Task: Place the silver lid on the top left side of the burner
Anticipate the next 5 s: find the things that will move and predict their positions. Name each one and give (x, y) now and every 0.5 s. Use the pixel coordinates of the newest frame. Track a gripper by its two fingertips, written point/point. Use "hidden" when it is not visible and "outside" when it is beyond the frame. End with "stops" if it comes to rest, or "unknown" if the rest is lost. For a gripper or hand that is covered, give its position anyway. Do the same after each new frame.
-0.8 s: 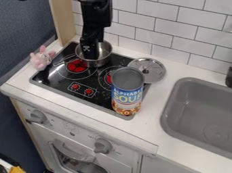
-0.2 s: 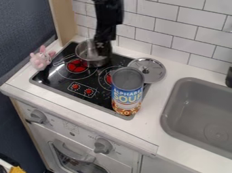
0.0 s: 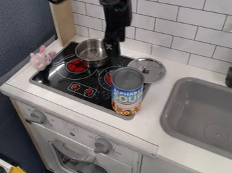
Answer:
silver lid: (146, 70) (146, 70) (146, 71) (146, 71) (146, 72) (142, 65) (133, 54) (109, 41) (89, 38) (83, 47) (87, 49)
black robot gripper: (113, 57)/(116, 51) (125, 68)/(130, 60) (134, 74)/(139, 67) (137, 74)/(142, 68) (140, 74)/(146, 69) (136, 66)/(142, 63) (127, 54)/(132, 52) (104, 40)/(111, 39) (84, 37)/(90, 36) (78, 46)/(85, 45) (82, 49)/(88, 48)

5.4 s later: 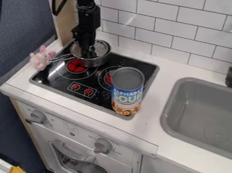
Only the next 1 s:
black robot gripper: (84, 49)/(91, 48) (85, 51)/(96, 47) (85, 52)/(99, 45)

